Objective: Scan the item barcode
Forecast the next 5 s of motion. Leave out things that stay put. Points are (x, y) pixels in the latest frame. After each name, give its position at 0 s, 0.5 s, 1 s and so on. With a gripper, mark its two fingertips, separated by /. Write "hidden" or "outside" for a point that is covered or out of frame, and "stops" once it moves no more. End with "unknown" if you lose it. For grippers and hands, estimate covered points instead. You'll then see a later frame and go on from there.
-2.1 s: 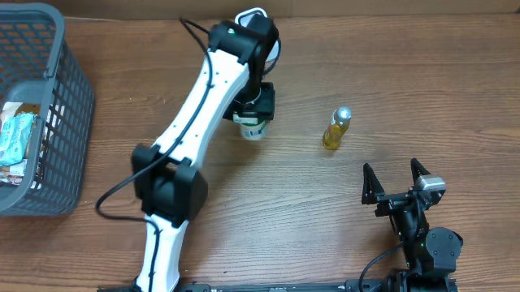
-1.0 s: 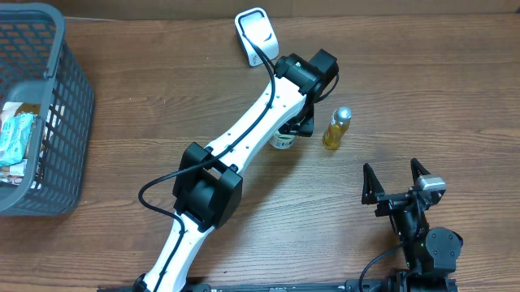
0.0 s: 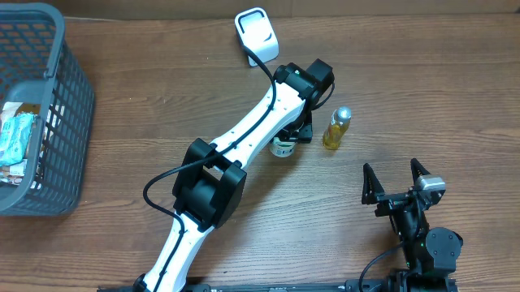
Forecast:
tan and brown snack bag: (23, 144) (23, 144) (23, 144) (23, 144) (23, 144) (23, 144) (23, 144) (23, 144) (23, 144) (21, 137) (20, 111)
flat teal packet: (14, 140) (14, 140) (14, 140) (14, 140) (14, 140) (14, 140) (14, 140) (14, 140) (14, 140) (12, 133) (7, 107)
robot's left gripper: (273, 139)/(296, 140) (271, 141)/(299, 142) (267, 141)/(303, 143) (252, 96)/(294, 95) (24, 13)/outside outside outside/(15, 108) (3, 139)/(44, 126) (15, 149)/(47, 142) (27, 141)/(29, 140) outside

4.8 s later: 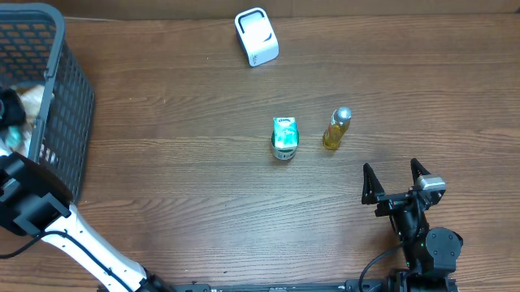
tan and brown snack bag: (19, 127) (20, 87) (47, 60) (164, 90) (206, 136) (216, 153) stops
flat teal packet: (9, 123) (4, 83) (27, 54) (148, 77) (200, 124) (212, 142) (211, 146) stops
robot's left gripper: (20, 122)/(22, 121) outside (28, 46)/(30, 45) (161, 85)/(163, 85) (208, 129)/(210, 129) (211, 148)/(223, 147) (203, 148)/(233, 146) (193, 141)/(222, 139) (159, 149)/(185, 141) (142, 149)/(180, 139) (140, 148)/(178, 138)

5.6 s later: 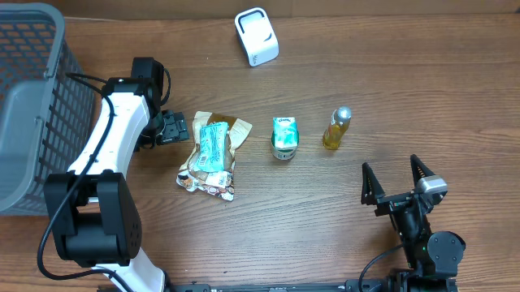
robot's right gripper: (369, 166)/(412, 157) (366, 167)/(408, 158) (385, 163)/(430, 161) (417, 140)/(473, 142) (402, 124)/(444, 128) (367, 122)/(386, 125) (286, 125)/(307, 122) (259, 118)/(289, 112) (262, 129)/(282, 125) (265, 133)/(283, 129) (268, 135)/(284, 132)

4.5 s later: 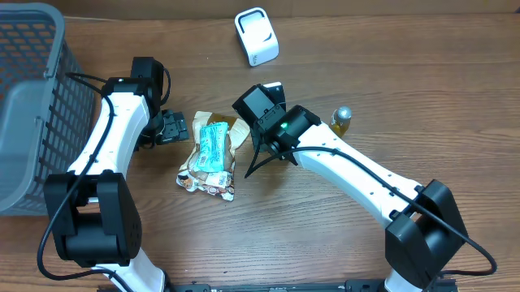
small teal tissue pack: hidden hidden hidden hidden (241, 136) (245, 153) (245, 161) stops
robot's right gripper: (265, 133)/(283, 129) (268, 135)/(284, 132) (277, 138)/(284, 136) (276, 131)/(276, 131) (245, 131)/(245, 131) (245, 149)/(245, 149) (249, 161)/(249, 161) (247, 162)/(253, 164) (244, 162)/(262, 166) (259, 133)/(294, 137) (268, 123)/(309, 127)

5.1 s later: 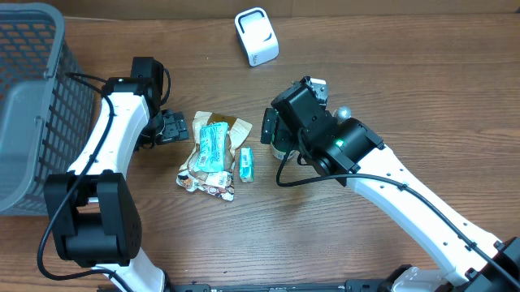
robot's right gripper: (269, 123)/(310, 127) (277, 118)/(319, 122) (297, 117)/(338, 125) (297, 119)/(338, 127) (301, 115)/(343, 124) (302, 115)/(344, 124) (308, 110)/(350, 118) (331, 99)/(372, 108) (323, 115)/(362, 118) (323, 117)/(361, 118) (328, 118)/(358, 119)

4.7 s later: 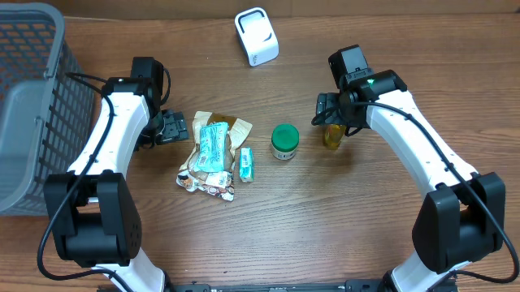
robot's right gripper: (325, 116)/(359, 118) (329, 120)/(358, 121) (331, 122)/(357, 123) (327, 119)/(353, 120) (327, 122)/(352, 123) (328, 122)/(351, 123) (327, 121)/(352, 122) (330, 120)/(351, 121) (335, 123)/(347, 123) (355, 107)/(365, 110) (348, 125)/(350, 128)

